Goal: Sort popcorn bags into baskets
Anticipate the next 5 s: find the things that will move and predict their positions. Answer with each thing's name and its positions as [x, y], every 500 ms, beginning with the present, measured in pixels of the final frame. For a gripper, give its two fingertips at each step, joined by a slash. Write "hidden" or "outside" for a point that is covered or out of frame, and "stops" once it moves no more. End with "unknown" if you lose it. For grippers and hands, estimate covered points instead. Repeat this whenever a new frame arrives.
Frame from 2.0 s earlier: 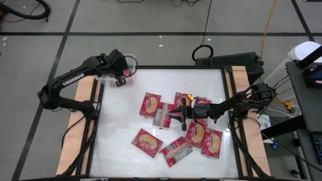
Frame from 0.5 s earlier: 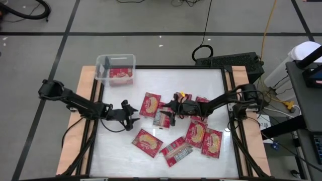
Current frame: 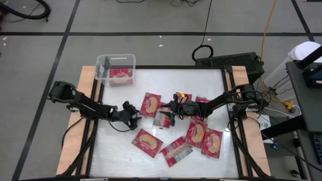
red popcorn bag: [150, 105] [153, 105] [155, 103] [156, 104] [157, 106] [158, 107] [157, 106] [156, 104] stops
robot's left gripper: [140, 111]/[142, 117] [142, 111]/[142, 112] [145, 108]/[145, 108] [147, 107]/[147, 107] [148, 107]/[148, 107] [148, 107]/[148, 107] [147, 103]/[147, 103] [141, 90]/[143, 94] [136, 88]/[139, 93] [145, 95]/[147, 104] [152, 101]/[153, 108]
robot's right gripper: [159, 111]/[160, 107] [159, 111]/[160, 107] [161, 106]/[162, 102] [159, 98]/[160, 93] [160, 97]/[159, 90] [156, 104]/[153, 99] [158, 104]/[157, 103] [161, 97]/[161, 96] [162, 99]/[162, 99] [161, 102]/[161, 102] [160, 106]/[160, 105]

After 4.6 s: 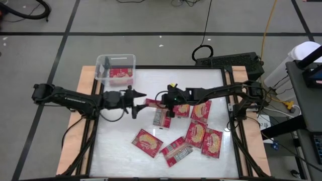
red popcorn bag: [156, 104] [155, 105] [154, 106] [154, 107] [154, 106] [153, 105] [154, 105] [154, 106] [149, 101] [138, 88] [126, 76]
robot's left gripper: [147, 95]/[149, 105] [152, 101]/[153, 108] [153, 105]/[153, 107] [151, 106]/[151, 106] [145, 104]/[145, 105] [147, 104]/[147, 105] [148, 96]/[148, 103] [152, 102]/[153, 108] [151, 103]/[151, 104] [135, 86]/[135, 87] [116, 61]/[116, 62]
robot's right gripper: [160, 103]/[160, 103] [160, 106]/[160, 105] [160, 106]/[160, 105] [161, 107]/[162, 104] [163, 110]/[164, 102] [160, 108]/[160, 105] [161, 107]/[161, 107] [161, 107]/[161, 107] [161, 107]/[161, 106] [161, 105]/[161, 101] [163, 108]/[163, 105]

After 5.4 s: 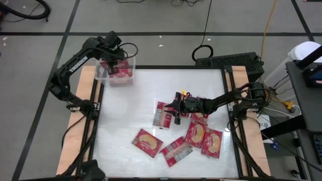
red popcorn bag: [115, 66] [117, 71] [119, 73] stops
robot's left gripper: [114, 63]/[115, 64] [116, 71]/[116, 72] [116, 69]/[117, 71] [118, 64]/[120, 66] [134, 83]/[134, 84] [145, 106]/[145, 108] [143, 116]/[143, 117] [142, 115]/[142, 116] [142, 114]/[143, 115] [151, 113]/[151, 114] [156, 111]/[156, 112]
robot's right gripper: [164, 111]/[164, 107] [164, 112]/[164, 108] [164, 112]/[164, 108] [164, 112]/[164, 108] [165, 115]/[165, 111] [165, 124]/[165, 121] [171, 128]/[172, 125] [183, 118]/[184, 115] [171, 121]/[172, 116] [172, 121]/[171, 115] [171, 122]/[168, 117]

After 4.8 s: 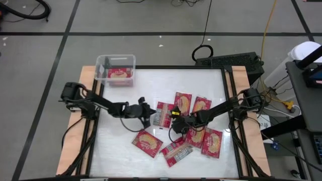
red popcorn bag: [164, 115] [164, 115] [164, 116] [163, 116] [163, 117] [165, 117] [166, 116] [164, 117] [161, 116] [156, 113] [152, 110]
robot's left gripper: [156, 111]/[156, 112] [158, 112]/[158, 113] [157, 112]/[157, 113] [156, 112]/[157, 113] [148, 106]/[148, 107] [146, 111]/[147, 112] [144, 114]/[144, 115] [148, 109]/[149, 116] [154, 112]/[154, 118] [155, 114]/[155, 115] [145, 110]/[145, 111]
robot's right gripper: [171, 121]/[169, 116] [171, 122]/[167, 117] [168, 124]/[165, 121] [164, 122]/[163, 121] [163, 121]/[163, 120] [165, 117]/[165, 116] [166, 115]/[166, 115] [163, 115]/[163, 114] [161, 116]/[161, 116] [159, 111]/[160, 109] [166, 112]/[167, 106]

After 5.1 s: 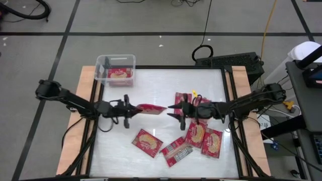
red popcorn bag: [151, 109] [145, 107] [144, 105] [145, 106] [145, 108] [151, 105] [151, 105] [151, 105] [150, 101] [137, 87] [120, 69]
robot's left gripper: [142, 110]/[142, 110] [138, 108]/[138, 109] [136, 106]/[136, 107] [137, 107]/[137, 108] [132, 104]/[131, 111] [138, 99]/[139, 105] [151, 97]/[152, 106] [154, 100]/[154, 105] [152, 99]/[152, 101] [136, 83]/[136, 84] [117, 59]/[117, 60]
robot's right gripper: [167, 113]/[168, 107] [163, 115]/[163, 110] [157, 111]/[158, 103] [154, 110]/[154, 107] [156, 109]/[156, 109] [161, 106]/[161, 106] [162, 107]/[162, 107] [162, 107]/[162, 107] [163, 102]/[164, 100] [165, 101]/[168, 96] [169, 104]/[171, 99]

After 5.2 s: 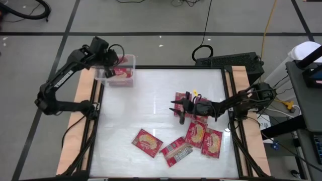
red popcorn bag: [114, 62] [116, 66] [118, 70] [120, 74] stops
robot's left gripper: [114, 62]/[114, 63] [115, 71]/[115, 72] [115, 68]/[115, 69] [135, 82]/[135, 82] [148, 98]/[148, 99] [148, 106]/[148, 106] [150, 109]/[150, 109] stops
robot's right gripper: [169, 108]/[170, 103] [169, 111]/[170, 105] [169, 111]/[170, 105] [170, 108]/[172, 103] [170, 101]/[171, 96] [176, 93]/[176, 87] [178, 98]/[177, 92] [177, 100]/[177, 95] [177, 95]/[177, 89] [178, 99]/[178, 93] [178, 98]/[178, 97]

